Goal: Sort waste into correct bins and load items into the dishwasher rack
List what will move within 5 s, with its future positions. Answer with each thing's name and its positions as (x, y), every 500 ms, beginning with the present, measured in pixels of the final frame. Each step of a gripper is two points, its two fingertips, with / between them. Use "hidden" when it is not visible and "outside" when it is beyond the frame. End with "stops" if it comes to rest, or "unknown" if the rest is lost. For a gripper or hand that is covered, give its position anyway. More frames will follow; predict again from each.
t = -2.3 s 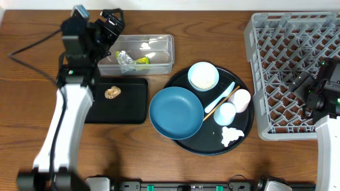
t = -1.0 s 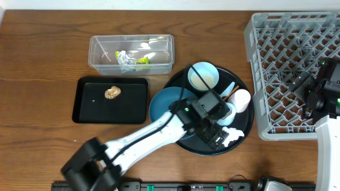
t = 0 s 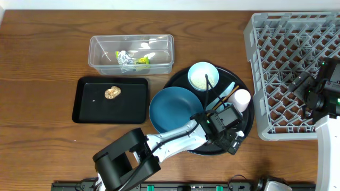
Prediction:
crumpled white napkin: (232, 136) (232, 136) (233, 135) (234, 133) hidden hidden hidden hidden hidden (134, 56) (134, 56)
left gripper: (243, 134)/(232, 152) (241, 133)/(231, 149) (238, 133)/(231, 143) (227, 122)/(225, 129) (203, 95)/(205, 101) (174, 69)/(180, 74) (127, 45)/(135, 49) (131, 46)/(142, 53) (133, 48)/(149, 57) (164, 86)/(171, 101) (184, 96)/(183, 116)

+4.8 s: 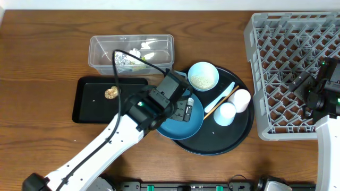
dark blue plate: (176, 113) (176, 113) (176, 113) (176, 113) (176, 113) (176, 113) (176, 113) (176, 113) (176, 113) (176, 113) (175, 120)
left gripper: (188, 95)/(187, 117) (178, 97)/(176, 115) (170, 95)/(170, 112) (163, 93)/(163, 110) (162, 93)/(162, 110) (143, 85)/(147, 102) (99, 78)/(107, 93) (87, 85)/(95, 95) (81, 89)/(87, 97) (80, 91)/(85, 99) (80, 91)/(85, 99)
right gripper: (291, 88)/(304, 74) (291, 88)/(304, 74) (291, 88)/(304, 74) (291, 88)/(304, 74) (291, 88)/(304, 74) (291, 88)/(304, 74) (286, 88)/(298, 74) (263, 87)/(270, 72) (212, 103)/(210, 88) (178, 132)/(167, 121) (171, 143)/(159, 132)

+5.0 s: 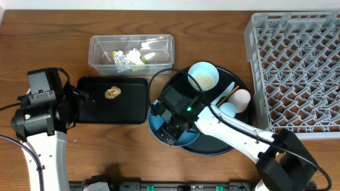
dark blue plate: (175, 120) (175, 120) (176, 120) (176, 120) (172, 115) (169, 103) (243, 63) (289, 47) (305, 39) (302, 40) (302, 41)
right gripper: (171, 143)/(159, 132) (166, 146)/(153, 136) (162, 149)/(149, 140) (162, 145)/(151, 136) (159, 138)/(152, 133) (157, 123)/(151, 118) (229, 73)/(226, 67) (285, 50)/(284, 46) (307, 39)/(308, 36) (307, 37)/(308, 35) (308, 37)/(310, 34)

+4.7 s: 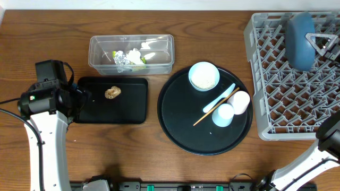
dark blue plate: (301, 41) (303, 41) (306, 43) (310, 44) (312, 46) (315, 51) (317, 57) stops
right gripper: (307, 37)/(308, 34) (310, 36)/(311, 33) (311, 34)/(312, 31) (313, 32)/(314, 28) (313, 32)/(315, 26) (316, 35)/(319, 27) (320, 37)/(324, 29) (265, 44)/(269, 29) (195, 59)/(191, 50) (175, 79)/(166, 70) (182, 85)/(172, 75)

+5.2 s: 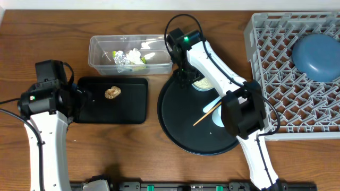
left gripper: (81, 89)/(87, 98) (81, 89)/(87, 98) (81, 89)/(87, 98) (81, 89)/(87, 98) (81, 89)/(87, 98) (81, 89)/(87, 98) (89, 86)/(94, 96) (150, 81)/(153, 96) (197, 80)/(194, 96) (213, 83)/(207, 99) (212, 86)/(207, 102)
right gripper: (186, 86)/(176, 76) (192, 83)/(184, 76) (197, 71)/(190, 64) (199, 74)/(192, 67) (231, 65)/(228, 55) (271, 53)/(274, 38) (292, 53)/(297, 36) (295, 53)/(301, 36) stops

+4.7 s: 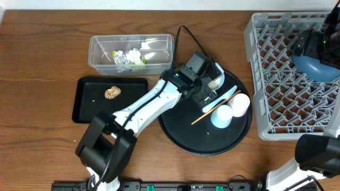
light blue bowl of rice: (209, 77) (209, 77) (209, 77) (209, 77) (209, 77) (206, 77) (202, 76) (199, 75) stops
pale pink cup: (239, 105) (239, 105) (239, 105) (239, 105) (239, 105) (239, 102) (238, 100) (238, 99) stops

